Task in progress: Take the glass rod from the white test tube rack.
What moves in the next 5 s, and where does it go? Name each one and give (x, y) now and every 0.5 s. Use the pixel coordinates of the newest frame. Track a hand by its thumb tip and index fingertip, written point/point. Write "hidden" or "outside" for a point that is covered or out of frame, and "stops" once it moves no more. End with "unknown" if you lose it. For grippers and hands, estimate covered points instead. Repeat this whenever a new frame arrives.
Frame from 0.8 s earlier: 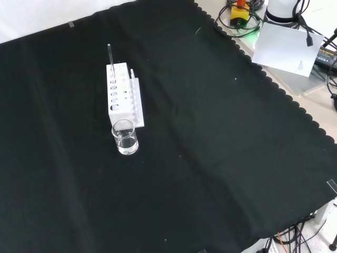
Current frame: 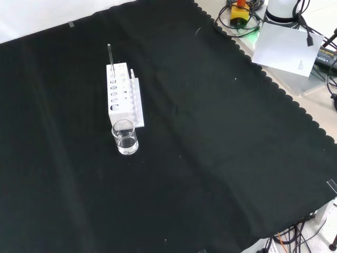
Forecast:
white and black robot hand: outside outside outside outside (140, 4)/(103, 0) (132, 13)/(94, 8) (123, 24)/(84, 18) (121, 32)/(84, 28) (120, 40)/(86, 39) (119, 45)/(91, 46) (118, 49)/(97, 50)

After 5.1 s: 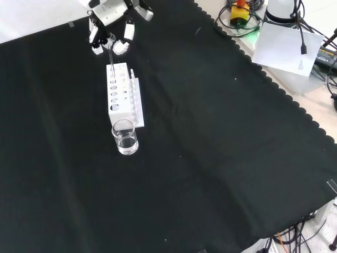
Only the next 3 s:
clear glass rod: (113, 69) (113, 69) (113, 69) (113, 69) (110, 57) (114, 43) (120, 31)
white and black robot hand: (118, 50)/(98, 51) (117, 52)/(101, 54) (117, 54)/(102, 57) (116, 53)/(107, 55) (114, 38)/(104, 39) (120, 24)/(110, 25) (127, 6)/(117, 5)

